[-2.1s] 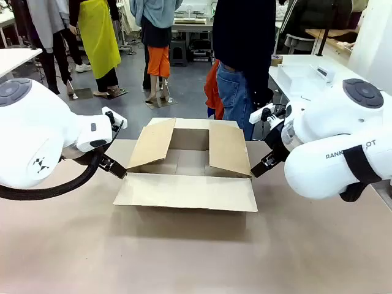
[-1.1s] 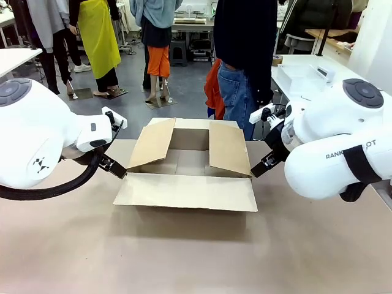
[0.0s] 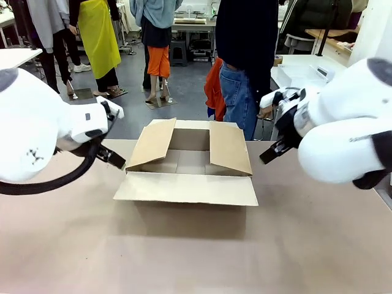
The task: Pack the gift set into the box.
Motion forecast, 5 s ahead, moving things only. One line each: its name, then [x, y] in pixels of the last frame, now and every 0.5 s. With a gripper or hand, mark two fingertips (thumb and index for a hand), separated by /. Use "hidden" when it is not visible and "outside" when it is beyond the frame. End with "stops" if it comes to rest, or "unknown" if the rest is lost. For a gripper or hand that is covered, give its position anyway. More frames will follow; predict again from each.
hand on the left: [271, 115]/[265, 119] [270, 114]/[264, 119] [270, 114]/[264, 119] [316, 81]/[311, 88] [331, 94]/[329, 102] [325, 69]/[326, 75] outside [324, 66]/[332, 71] outside outside [316, 56]/[314, 63]
robot's left gripper: [121, 167]/[99, 154] [93, 130]/[73, 134] outside/[12, 152] outside/[11, 153] [16, 127]/[30, 150] [136, 118]/[121, 142] [143, 119]/[125, 142] [176, 125]/[148, 137] [185, 131]/[156, 136] [180, 138]/[151, 138] [171, 149]/[143, 144]
robot's right gripper: [284, 145]/[262, 159] [325, 140]/[304, 136] outside outside [380, 135]/[380, 109] [261, 150]/[237, 150] [253, 151]/[228, 153] [243, 148]/[216, 150] stops

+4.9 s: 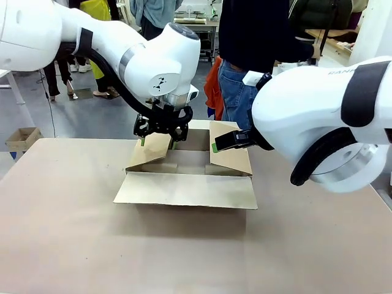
hand on the left: [319, 54]/[318, 61] [302, 64]/[300, 70] outside outside outside outside outside outside outside outside outside
robot's left gripper: [174, 148]/[146, 144] [170, 143]/[141, 138] [152, 129]/[121, 128] [127, 126]/[97, 133] [115, 134]/[89, 148] stops
robot's right gripper: [242, 146]/[215, 148] [242, 146]/[215, 148] [242, 146]/[215, 148] [242, 146]/[215, 148] [242, 146]/[215, 148] [242, 146]/[215, 148] [255, 153]/[226, 161] [231, 122]/[200, 131] [233, 138]/[206, 146] [224, 138]/[198, 144] [228, 136]/[203, 144]

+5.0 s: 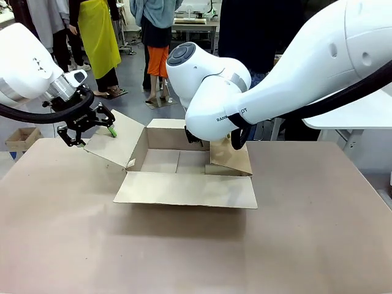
brown cardboard box: [183, 164] [183, 164] [191, 167] [191, 167] [192, 167] [194, 167] [196, 167] stops
white plastic basket: hidden hidden hidden hidden hidden hidden hidden [275, 81] [265, 88] [244, 87] [206, 110]
gray zippered pouch: hidden hidden hidden hidden hidden hidden hidden [276, 75] [265, 81] [244, 80] [209, 101]
small white rectangular device: hidden hidden hidden hidden hidden hidden hidden [284, 81] [274, 88] [253, 89] [216, 111]
hand on the left: outside outside outside outside outside outside outside [253, 70]/[258, 80] [239, 76]/[242, 86] [210, 71]/[209, 88] [168, 91]/[160, 94]
hand on the right: outside outside outside outside outside outside outside outside [276, 70]/[285, 78] [273, 71]/[277, 83] [254, 100]/[257, 109]
robot's right gripper: [228, 136]/[203, 144] [239, 126]/[213, 134] [251, 127]/[224, 135] [261, 118]/[233, 127] [290, 116]/[259, 127] [302, 127]/[271, 134] [312, 146]/[280, 150] stops

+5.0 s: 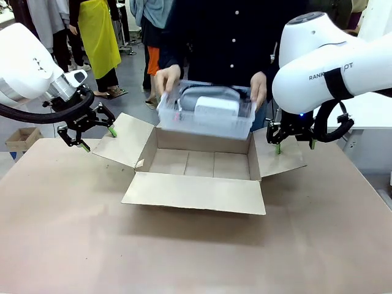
white plastic basket: [206, 110] [201, 140] [198, 159] stops
gray zippered pouch: [209, 101] [204, 133] [200, 153] stops
small white rectangular device: [216, 111] [210, 145] [206, 165] stops
white marker with black cap: [179, 110] [173, 143] [170, 163] [170, 163] [170, 163] [170, 163] [170, 163] [170, 163] hidden hidden hidden
hand on the left: [168, 91]/[160, 94] [170, 125]/[153, 133] [172, 140]/[153, 149] [173, 126]/[163, 131] outside outside [145, 113]/[137, 121] [149, 114]/[140, 124] [168, 138]/[164, 148] [165, 141]/[160, 149] [139, 157]/[139, 174]
hand on the right: [254, 100]/[257, 109] [245, 133]/[250, 141] [240, 146]/[247, 152] [241, 129]/[248, 134] [239, 128]/[247, 135] [240, 129]/[247, 137] [252, 127]/[261, 134] [262, 118]/[276, 127] [229, 132]/[227, 146] [240, 133]/[243, 140] [239, 135]/[254, 143]
robot's left gripper: [114, 136]/[88, 149] [114, 136]/[88, 149] [114, 136]/[88, 149] [114, 135]/[88, 149] [61, 97]/[49, 126] [4, 92]/[19, 129] [13, 95]/[27, 130] stops
robot's right gripper: [311, 147]/[280, 150] [311, 147]/[280, 150] [311, 147]/[280, 150] [310, 145]/[279, 149] [325, 133]/[302, 129] [376, 166]/[379, 142] [369, 164]/[372, 141] [373, 163]/[375, 140] stops

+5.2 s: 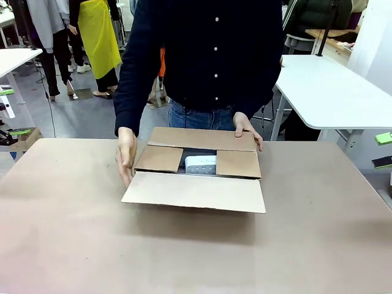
brown cardboard box: [197, 171] [195, 175] [194, 179] [192, 183] stops
hand on the left: [127, 165]/[129, 187] [141, 155]/[137, 172] [155, 144]/[145, 157] [168, 134]/[153, 143] [167, 135]/[153, 148] stops
hand on the right: [238, 136]/[257, 145] [234, 144]/[251, 156] [230, 153]/[244, 167] [226, 161]/[238, 178] [223, 146]/[234, 163] [223, 142]/[233, 160] stops
robot's left gripper: [11, 95]/[25, 130] [11, 95]/[25, 130] [11, 95]/[25, 130] [11, 95]/[25, 130] [17, 96]/[31, 131] [96, 113]/[107, 129] [109, 137]/[117, 138] [131, 130]/[132, 125] [167, 153]/[163, 132] [173, 171]/[175, 150] [175, 171]/[177, 152]
robot's right gripper: [373, 163]/[375, 140] [373, 163]/[375, 140] [373, 163]/[375, 140] [373, 163]/[375, 140] [362, 164]/[362, 143] [261, 156]/[255, 162] [238, 157]/[240, 172] [231, 147]/[235, 168] [211, 147]/[216, 169] [209, 150]/[209, 168] [215, 156]/[216, 172]

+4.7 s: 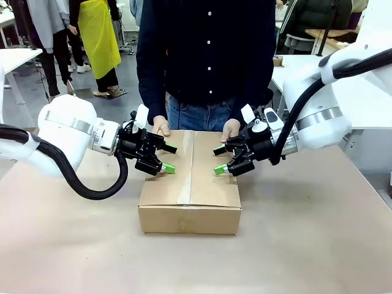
brown tape roll: [275, 61] [275, 61] [275, 61] [275, 61] [275, 61] [275, 61] [275, 61] [272, 59] [242, 76] [222, 86] [217, 85]
hand on the left: [167, 135]/[153, 148] [167, 135]/[153, 148] [167, 132]/[155, 142] [167, 129]/[156, 135] [193, 132]/[185, 138] [216, 134]/[211, 141] [229, 116]/[221, 121] [234, 101]/[228, 107] [221, 100]/[216, 106] [211, 96]/[206, 100] [200, 96]/[195, 100]
hand on the right: [223, 142]/[233, 159] [223, 142]/[233, 159] [223, 137]/[232, 150] [223, 132]/[232, 142] [230, 136]/[236, 141] [257, 109]/[262, 115] [271, 58]/[276, 57] [270, 55]/[277, 56] [240, 68]/[249, 74] [219, 72]/[229, 87] [216, 67]/[224, 89]

